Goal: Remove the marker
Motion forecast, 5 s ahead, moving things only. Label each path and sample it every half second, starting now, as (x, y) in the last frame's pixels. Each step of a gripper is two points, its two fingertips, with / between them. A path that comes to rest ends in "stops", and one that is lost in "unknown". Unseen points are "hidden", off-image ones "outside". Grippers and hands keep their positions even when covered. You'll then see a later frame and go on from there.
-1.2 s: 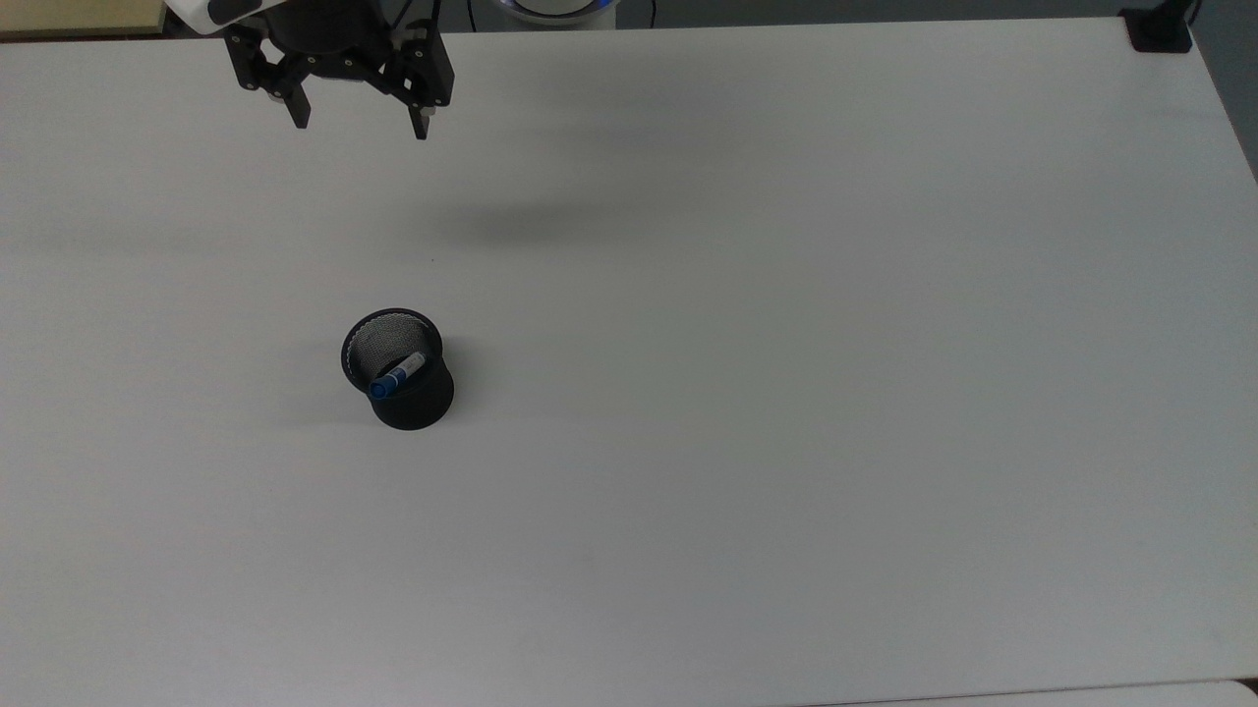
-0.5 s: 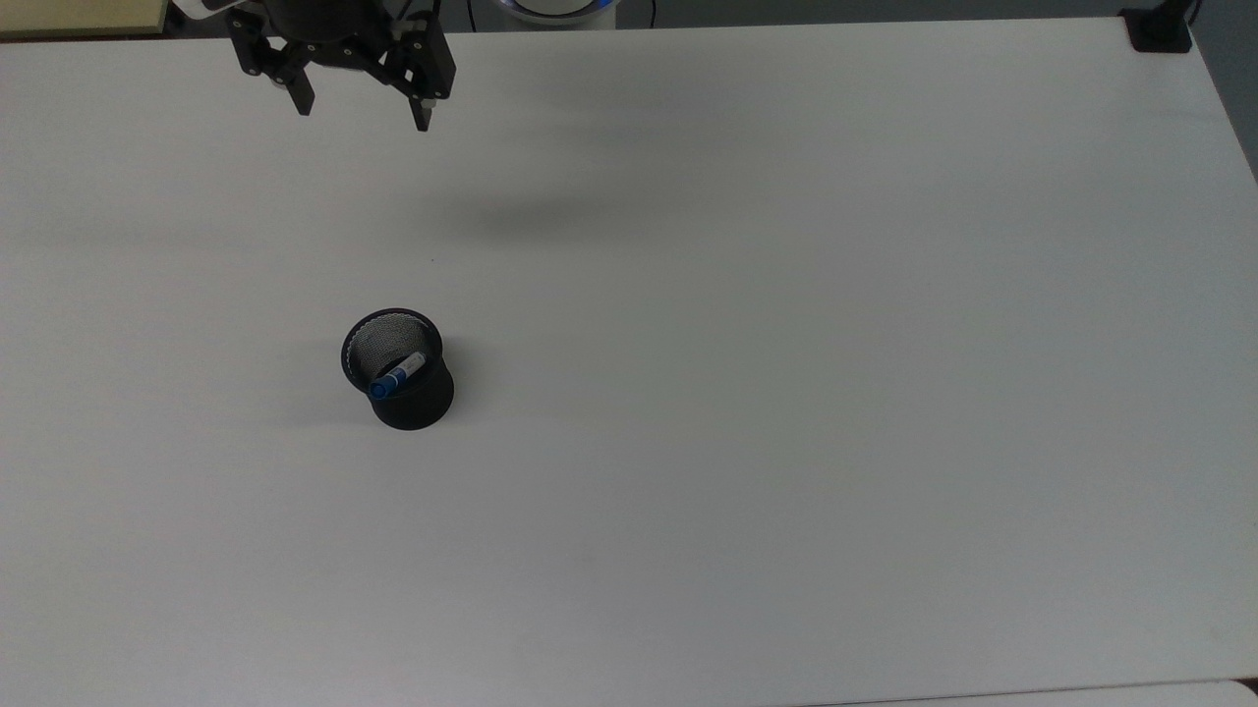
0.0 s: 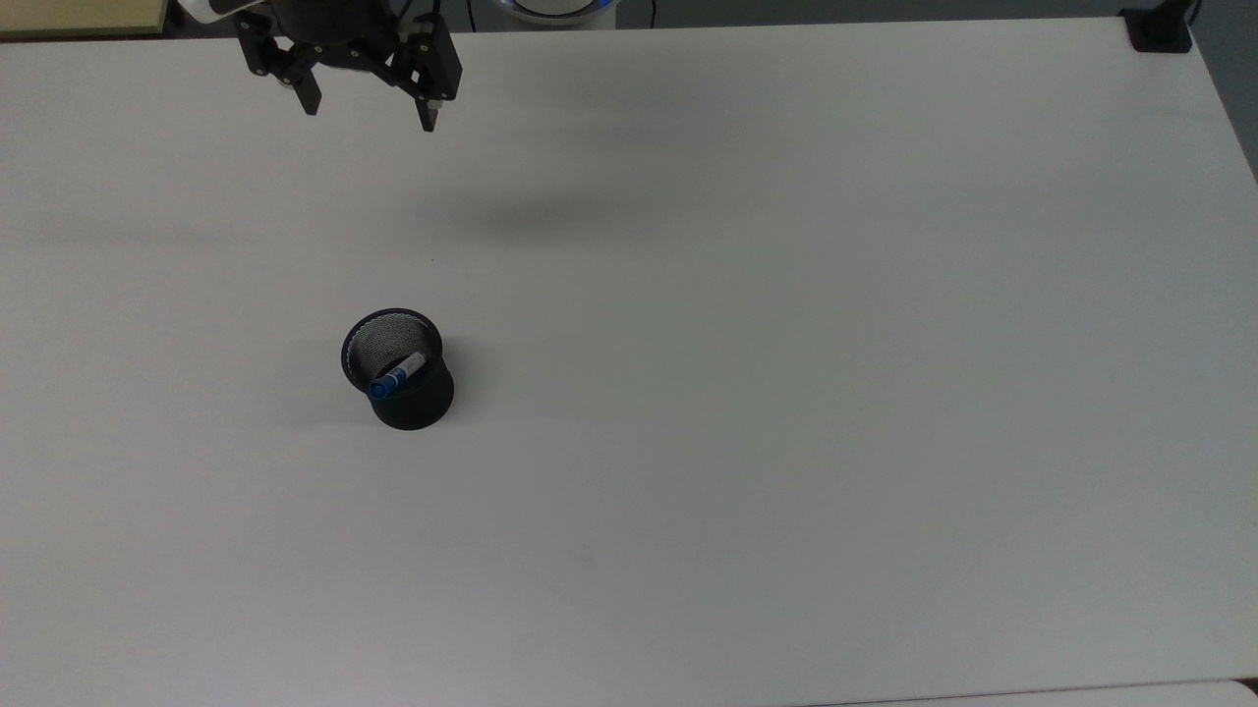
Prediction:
white marker with blue cap: (399, 375) (399, 375) (399, 375) (399, 375) (399, 375) (396, 376) (367, 360) (383, 272) (446, 185) (472, 204) (469, 226)
gripper: (320, 107)/(426, 122) (329, 114)/(434, 129) (333, 200)/(435, 213) (326, 328)/(417, 341) (337, 374)/(409, 384) (360, 394)/(390, 398) (355, 392)/(374, 394) (288, 288)/(309, 292) (440, 212)/(460, 212) (466, 221)/(485, 220) (460, 245)/(494, 243)

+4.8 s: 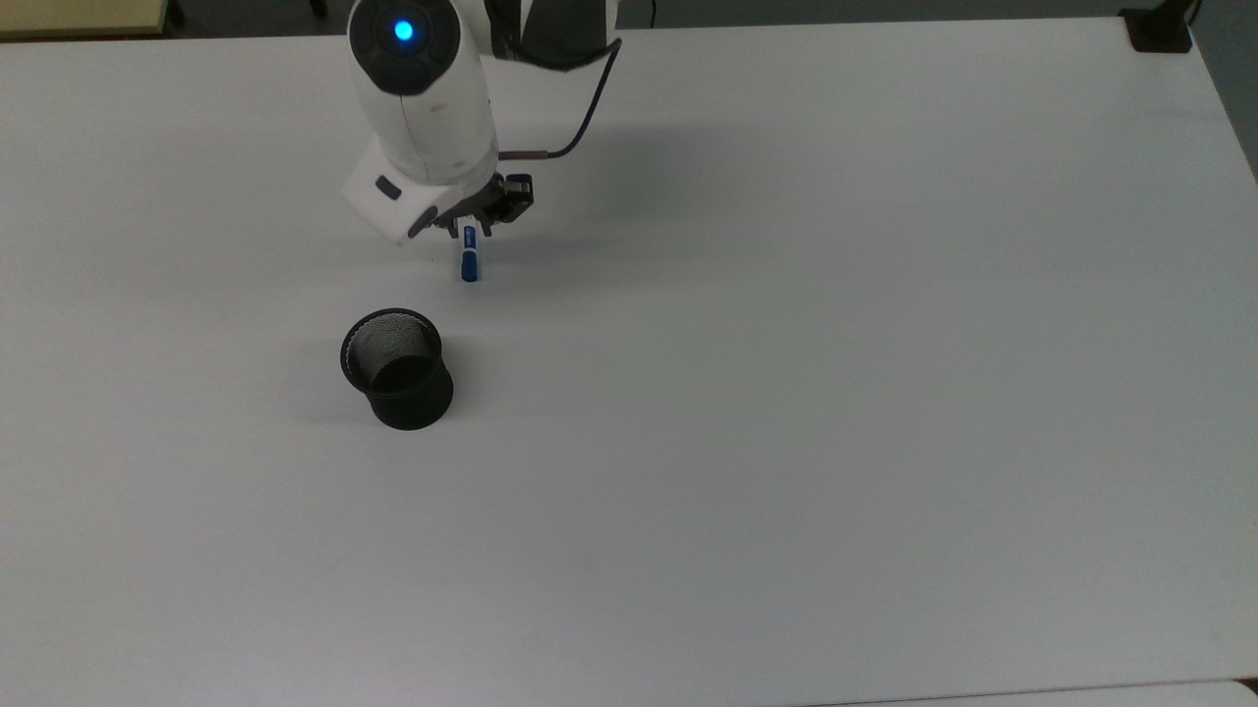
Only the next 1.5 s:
gripper: (459, 231)/(488, 230) (454, 257)/(497, 254) (421, 204)/(517, 206) (443, 78)/(549, 84)

